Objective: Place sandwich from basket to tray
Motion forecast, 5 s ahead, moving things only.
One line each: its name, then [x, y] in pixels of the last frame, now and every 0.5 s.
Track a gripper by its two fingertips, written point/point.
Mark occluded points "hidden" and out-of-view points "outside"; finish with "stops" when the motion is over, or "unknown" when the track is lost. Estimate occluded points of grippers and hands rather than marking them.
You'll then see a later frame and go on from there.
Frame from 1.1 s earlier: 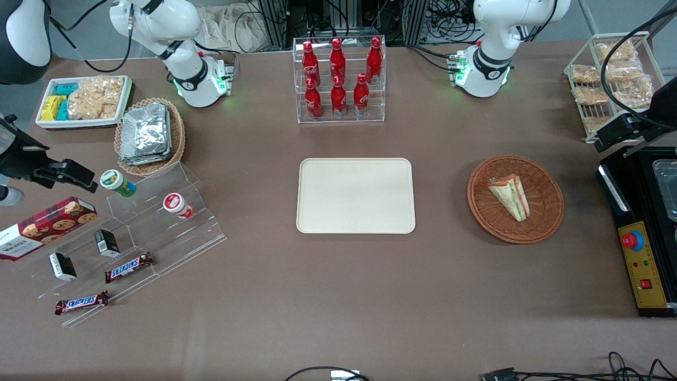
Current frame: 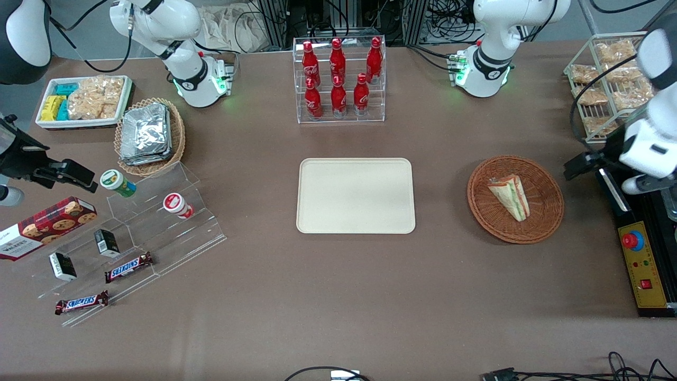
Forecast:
wrapped triangular sandwich: [511, 197] [511, 197] [511, 197] [511, 197] [511, 196] [535, 182] [574, 159] [524, 156] [444, 160] [414, 192] hidden
gripper: [568, 176]/[605, 168] [528, 196]/[558, 189] [511, 200]/[538, 193] [506, 200]/[532, 194] [510, 199]/[521, 196] [526, 188]/[533, 187] [586, 159]/[593, 158] [532, 159]/[539, 158] [428, 151]/[434, 150] [414, 185]/[419, 185] [404, 207]/[409, 207]

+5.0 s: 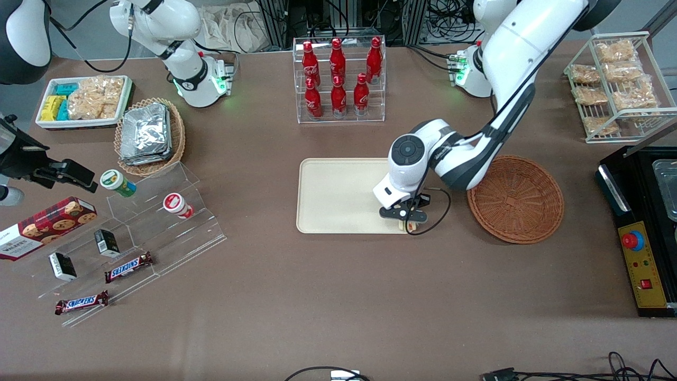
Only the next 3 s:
gripper: [404, 207]/[409, 207] [398, 210]/[402, 210] [390, 208]/[411, 209] [390, 197]/[421, 195] [435, 177]/[477, 172] [531, 174]/[574, 168] [566, 167]/[610, 161]

